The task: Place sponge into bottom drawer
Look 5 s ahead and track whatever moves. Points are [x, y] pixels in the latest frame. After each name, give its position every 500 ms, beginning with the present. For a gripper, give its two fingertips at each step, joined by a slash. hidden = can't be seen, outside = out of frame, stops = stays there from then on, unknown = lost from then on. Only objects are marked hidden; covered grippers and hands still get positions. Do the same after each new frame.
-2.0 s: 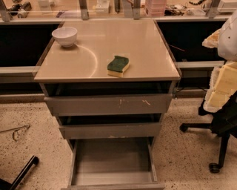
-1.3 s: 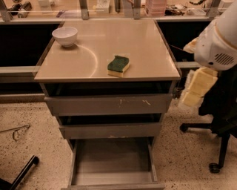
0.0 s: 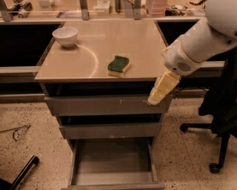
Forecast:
green and yellow sponge: [118, 66] [118, 66] [118, 66] [118, 66] [118, 66] [118, 66] [118, 67] [118, 67] [117, 67] [114, 71] [113, 77]
robot gripper: [151, 102]/[161, 53] [144, 97]/[156, 50] [137, 92]/[151, 47] [125, 85]/[138, 46] [116, 81]/[129, 47] [111, 80]/[122, 50] [109, 79]/[118, 52] [109, 77]/[116, 54] [108, 75]/[113, 56] [103, 80]/[108, 58] [102, 86]/[107, 64]

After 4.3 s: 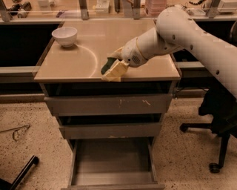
green and yellow sponge: [114, 69] [114, 75] [116, 93] [119, 113] [121, 122] [123, 135] [124, 147] [120, 147] [112, 148] [107, 150] [107, 153]
robot gripper: [103, 78]/[108, 56] [102, 84]/[107, 62] [104, 103]/[109, 79] [106, 123]/[112, 97] [108, 133]/[114, 106] [111, 144]/[115, 119] [113, 156]/[117, 132] [110, 157]/[113, 134] [102, 158]/[107, 135] [98, 157]/[107, 138] [98, 159]/[107, 141]

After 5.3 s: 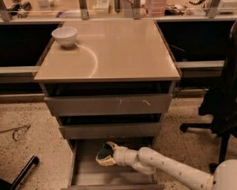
green and yellow sponge: [106, 154] [107, 165] [105, 169] [104, 167] [103, 165] [103, 165] [103, 166] [103, 166] [103, 166] [104, 164] [104, 164]
robot gripper: [98, 161]/[107, 142] [99, 171]/[108, 154] [97, 175]/[107, 159] [96, 173]/[105, 157] [95, 171]/[105, 155] [95, 171]/[104, 155] [95, 171]/[104, 155] [95, 171]/[104, 155] [95, 171]/[104, 155] [95, 178]/[109, 152] [96, 177]/[111, 151]

